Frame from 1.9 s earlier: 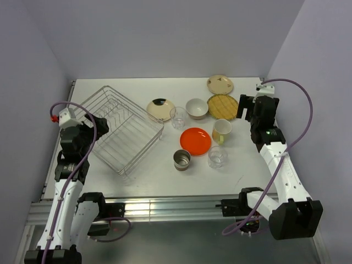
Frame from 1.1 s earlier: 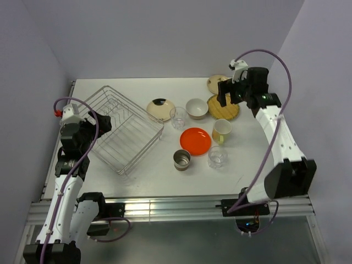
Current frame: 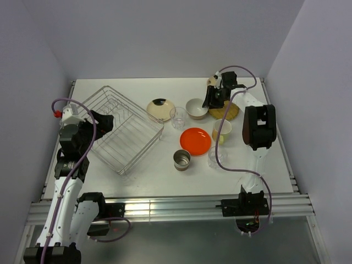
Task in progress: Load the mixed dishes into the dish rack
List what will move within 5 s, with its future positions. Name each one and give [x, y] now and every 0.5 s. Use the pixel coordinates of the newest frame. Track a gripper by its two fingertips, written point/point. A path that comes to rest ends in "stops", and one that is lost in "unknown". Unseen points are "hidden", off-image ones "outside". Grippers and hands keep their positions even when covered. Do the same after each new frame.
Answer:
beige bowl with white interior: [197, 109] [196, 109] [196, 107] [197, 98] [199, 94] [195, 100] [192, 104] [190, 104] [182, 106] [174, 108] [172, 115]
robot's left gripper: [97, 124]/[111, 116] [97, 124]/[112, 116] [108, 125]/[120, 118] [121, 121]/[133, 115] [156, 105]/[170, 104] [179, 104]/[190, 102] [178, 107]/[184, 106] [180, 107]/[182, 107] [174, 110]/[174, 110] [166, 113]/[166, 113] [168, 122]/[169, 121]
robot's right gripper: [202, 107]/[209, 108] [202, 107]/[206, 108] [204, 109]/[204, 109] [205, 100]/[206, 101] [207, 91]/[208, 91] [202, 99]/[203, 99] [202, 100]/[203, 99] [201, 99]/[202, 99] [192, 103]/[201, 98] [196, 115]/[199, 95] [195, 134]/[187, 115]

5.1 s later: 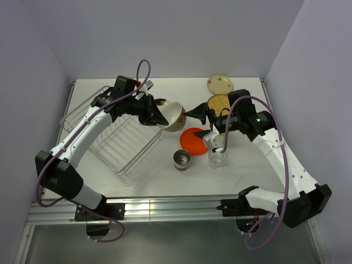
beige bowl with white interior: [172, 117] [173, 123] [172, 127] [172, 131] [171, 131] [170, 131] [170, 131] [168, 130] [166, 129] [165, 128] [161, 124]
robot's left gripper: [167, 124]/[168, 124] [167, 131]/[168, 130] [168, 133]/[168, 133] [168, 136]/[168, 136] [167, 137]/[168, 137] [167, 137]/[168, 136] [167, 137]/[168, 137] [166, 136]/[167, 135] [163, 136]/[168, 132] [151, 130]/[157, 125] [124, 104]/[134, 99]
robot's right gripper: [193, 134]/[186, 115] [188, 134]/[181, 117] [180, 134]/[170, 118] [181, 132]/[169, 118] [180, 139]/[167, 124] [176, 137]/[164, 123] [176, 136]/[164, 122] [175, 136]/[166, 124] [172, 136]/[165, 123] [171, 134]/[165, 120] [167, 136]/[162, 121]

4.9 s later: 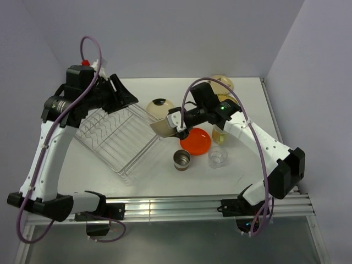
beige bowl with white interior: [163, 127] [141, 111] [116, 134] [117, 143] [118, 153] [118, 154] [118, 155] [122, 150] [124, 149] stops
robot's left gripper: [128, 105]/[137, 100] [109, 118]/[119, 115] [93, 124]/[104, 120] [90, 129]/[101, 124] [92, 132]/[103, 126] [93, 133]/[103, 127] [93, 135]/[102, 129] [94, 136]/[104, 130] [101, 141]/[109, 134] [105, 146]/[112, 136] [109, 143]/[116, 135]
robot's right gripper: [169, 135]/[163, 121] [140, 126]/[141, 116] [112, 141]/[115, 141] [110, 153]/[115, 154] [112, 161]/[117, 161] [111, 162]/[119, 158] [115, 160]/[123, 154] [119, 156]/[127, 149] [122, 153]/[129, 147] [127, 144]/[135, 138] [133, 137]/[137, 126]

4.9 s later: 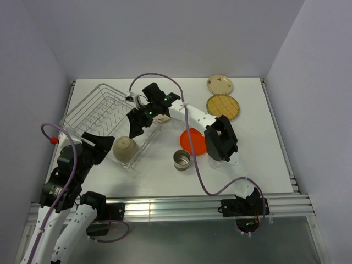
metal cup with brown band: [182, 160] [182, 160] [182, 160] [182, 160] [182, 160] [182, 160] [183, 161] [177, 142] [171, 121] [170, 114] [170, 114]
robot's left gripper: [106, 146]/[113, 137] [125, 136]/[137, 129] [158, 146]/[172, 143] [170, 152]/[183, 151] [171, 156]/[180, 156] [174, 157]/[176, 157] [176, 157]/[176, 157] [167, 141]/[167, 141] [161, 121]/[161, 121] [162, 117]/[162, 117] [161, 115]/[161, 115]
robot's right gripper: [130, 138]/[137, 129] [155, 125]/[154, 105] [194, 127]/[200, 111] [205, 132]/[214, 119] [205, 134]/[213, 120] [205, 135]/[214, 122] [206, 141]/[212, 126] [202, 133]/[207, 116] [187, 105]/[191, 113] [178, 100]/[178, 114] [171, 104]/[171, 118]

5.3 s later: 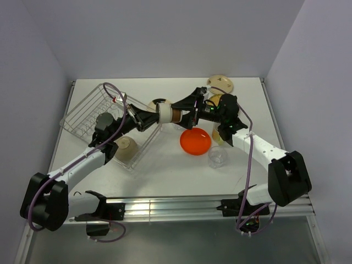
metal cup with brown band: [169, 113] [169, 114] [170, 113] [172, 112] [167, 110] [152, 115] [147, 119] [146, 123] stops
robot's left gripper: [161, 115]/[161, 115] [161, 117]/[161, 117] [161, 118]/[161, 114] [152, 120]/[154, 113] [127, 124]/[137, 117] [108, 137]/[121, 128] [100, 142]/[113, 133] [100, 143]/[113, 134] [101, 144]/[114, 134] [103, 144]/[116, 135] [122, 133]/[132, 127]
robot's right gripper: [171, 105]/[171, 119] [170, 107]/[170, 119] [171, 105]/[170, 116] [174, 105]/[173, 113] [169, 105]/[171, 107] [150, 114]/[158, 106] [140, 119]/[148, 107] [145, 128]/[150, 116] [149, 128]/[154, 115] [147, 129]/[154, 114] [147, 113]/[155, 97]

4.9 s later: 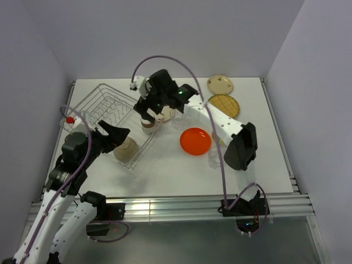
clear drinking glass: [178, 118] [178, 118] [178, 118] [178, 118] [182, 111] [182, 98] [168, 104] [163, 114] [161, 119] [161, 121] [147, 104]
robot's left gripper: [117, 136]/[128, 129] [166, 122]/[175, 116] [175, 121]/[184, 112] [173, 126]/[180, 119] [178, 123]/[178, 122] [174, 102]/[175, 102] [161, 105]/[161, 105] [156, 111]/[156, 111] [156, 115]/[156, 116] [153, 116]/[155, 118] [107, 121]/[119, 119]
robot's right gripper: [144, 117]/[152, 101] [199, 104]/[210, 98] [210, 109]/[220, 104] [210, 110]/[220, 106] [211, 111]/[220, 107] [212, 98]/[223, 93] [193, 81]/[195, 87] [175, 96]/[175, 100] [162, 117]/[160, 119] [162, 121]/[159, 121] [148, 107]/[151, 100]

